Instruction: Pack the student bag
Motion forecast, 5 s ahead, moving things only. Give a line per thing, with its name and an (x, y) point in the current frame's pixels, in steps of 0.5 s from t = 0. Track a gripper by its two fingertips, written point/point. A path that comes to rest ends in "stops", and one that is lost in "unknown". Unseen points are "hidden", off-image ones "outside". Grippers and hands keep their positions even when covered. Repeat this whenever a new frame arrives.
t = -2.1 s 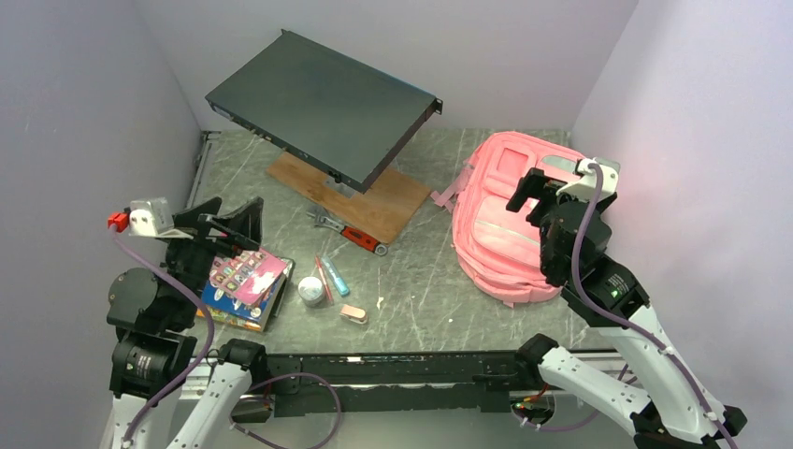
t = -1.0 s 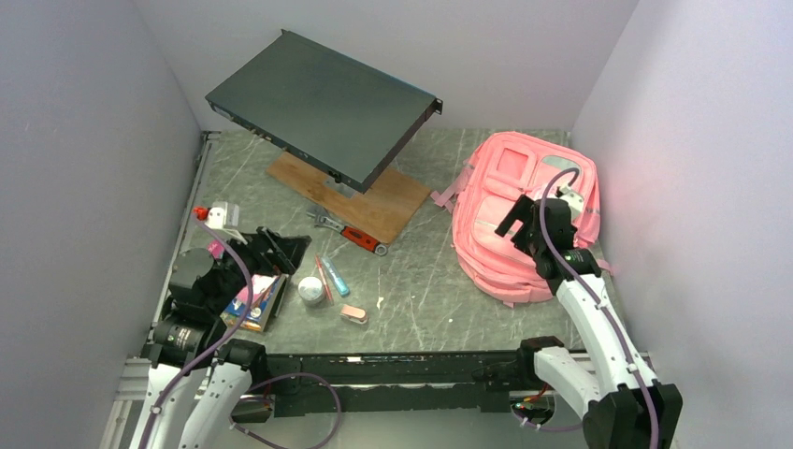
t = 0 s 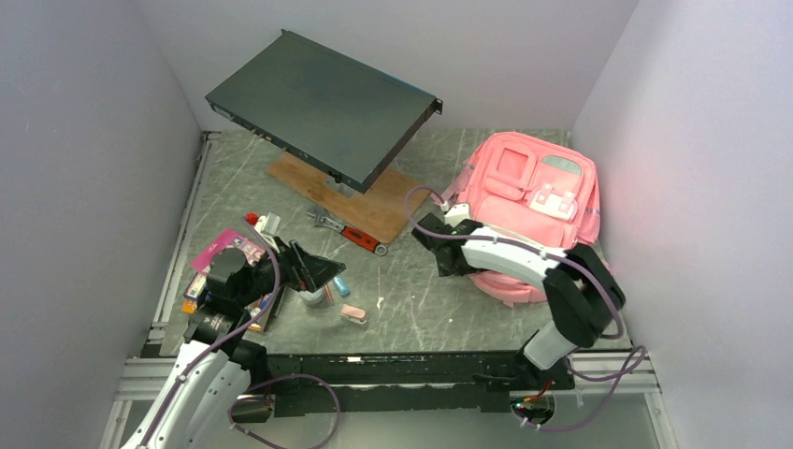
pink backpack: (525, 217) (514, 220) (480, 230) (476, 232) (476, 232) (475, 232) (471, 230) (469, 230) (475, 237) (479, 241) (481, 242)
robot's left gripper: (327, 260)/(344, 264) (329, 261)/(346, 263) (355, 281)/(370, 276) (392, 281)/(409, 277) (398, 278)/(418, 273) (407, 264)/(407, 264) (401, 259)/(401, 259) (400, 258)/(400, 258) (399, 258)/(399, 258) (412, 275)/(412, 275) (414, 275)/(414, 275)
robot's right gripper: (458, 268)/(489, 263) (460, 270)/(460, 269) (403, 276)/(416, 269) (457, 255)/(481, 259) (478, 261)/(496, 267) (477, 268)/(493, 273) (469, 278)/(490, 284) (479, 284)/(492, 288) (465, 292)/(466, 293) (425, 281)/(426, 281) (414, 247)/(414, 247)

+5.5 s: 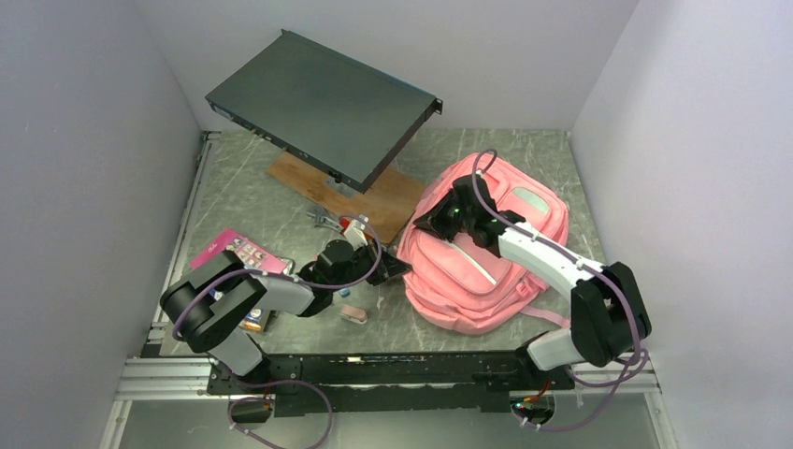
small round clear jar: hidden hidden hidden (311, 291) (311, 291) (311, 291) (311, 291) hidden hidden hidden (332, 294)
robot's left gripper: (410, 268)/(410, 268) (413, 279)/(413, 279) (402, 270)/(402, 270) (396, 271)/(398, 270) (393, 270)/(394, 270) (390, 269)/(393, 269) (350, 261)/(374, 262) (292, 292)/(327, 286) (292, 293)/(325, 288) (297, 289)/(324, 286) (297, 289)/(320, 287)
robot's right gripper: (417, 221)/(419, 223) (426, 193)/(448, 203) (434, 256)/(466, 243) (419, 278)/(446, 256) (432, 269)/(454, 255) (447, 255)/(451, 253) (446, 257)/(447, 257) stops

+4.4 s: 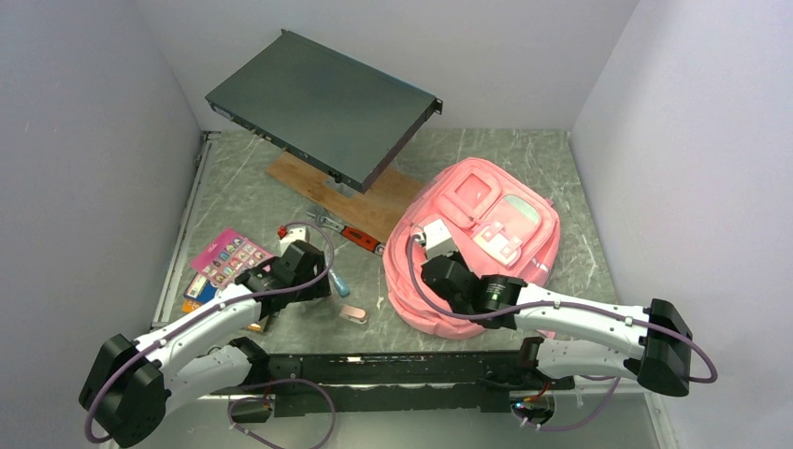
small round clear jar: hidden (332, 294) (335, 294) hidden hidden hidden (448, 281) (456, 283) (462, 285) stops
robot's left gripper: (297, 290)/(325, 286) (298, 291)/(321, 289) (344, 265)/(363, 267) (408, 263)/(424, 270) (427, 263)/(443, 271) (427, 261)/(454, 273) (421, 260)/(443, 271) (449, 285)/(455, 288) (419, 278)/(441, 286) (337, 291)/(367, 282) (333, 330)/(355, 306)

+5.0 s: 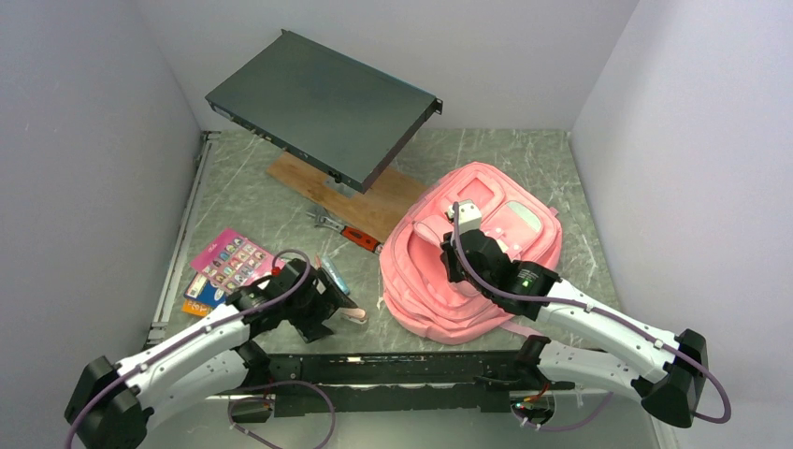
small peach stapler: (353, 314) (353, 314) (353, 314) (353, 314) (365, 293) (404, 268) (423, 261) (432, 258) (437, 268) stops
robot's left gripper: (331, 330)/(354, 306) (341, 322)/(353, 306) (338, 321)/(354, 300) (339, 316)/(350, 303) (345, 302)/(348, 299) (394, 262)/(397, 260) (425, 253)/(428, 251) (433, 252)/(438, 248) (422, 260)/(438, 248) (402, 261)/(425, 254) (351, 284)/(374, 280)

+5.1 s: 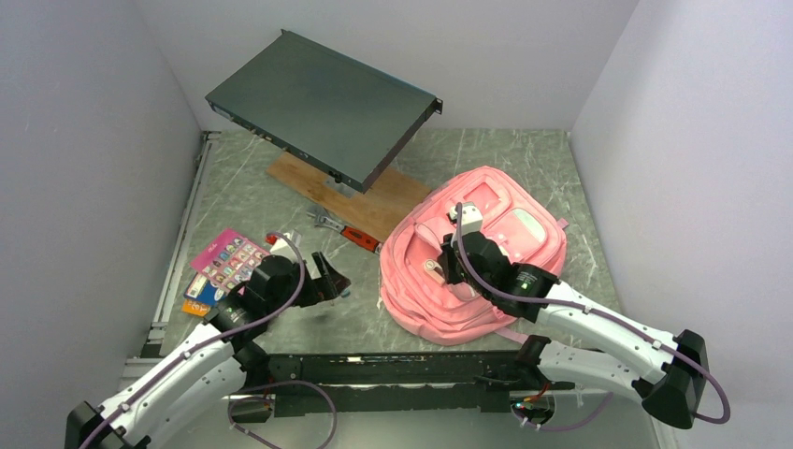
blue highlighter: (335, 275) (335, 275) (335, 275) (335, 275) (337, 275) (339, 275) (341, 275) (360, 271) (400, 266) (424, 260) hidden
robot's left gripper: (320, 288)/(347, 281) (311, 287)/(334, 280) (325, 275)/(345, 265) (334, 275)/(349, 266) (336, 281)/(351, 270) (335, 287)/(348, 277) (337, 286)/(343, 282) (360, 279)/(365, 275) (410, 273)/(415, 272) (427, 270)/(431, 267) (435, 256)/(439, 252)

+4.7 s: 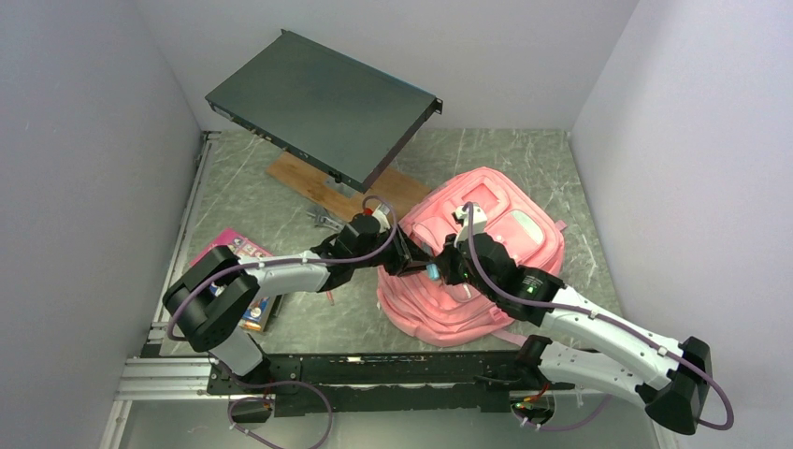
thin orange pen: (325, 280) (325, 280) (325, 280) (325, 280) hidden hidden (318, 279) (324, 278) (362, 283) (410, 289) (427, 276)
robot's left gripper: (429, 265)/(433, 261) (437, 255)/(441, 251) (430, 262)/(443, 249) (408, 265)/(427, 257) (324, 294)/(356, 287) (302, 302)/(328, 296) (310, 289)/(326, 286) (318, 285)/(318, 285) (363, 279)/(363, 279) (409, 292)/(409, 292) (431, 277)/(431, 277)

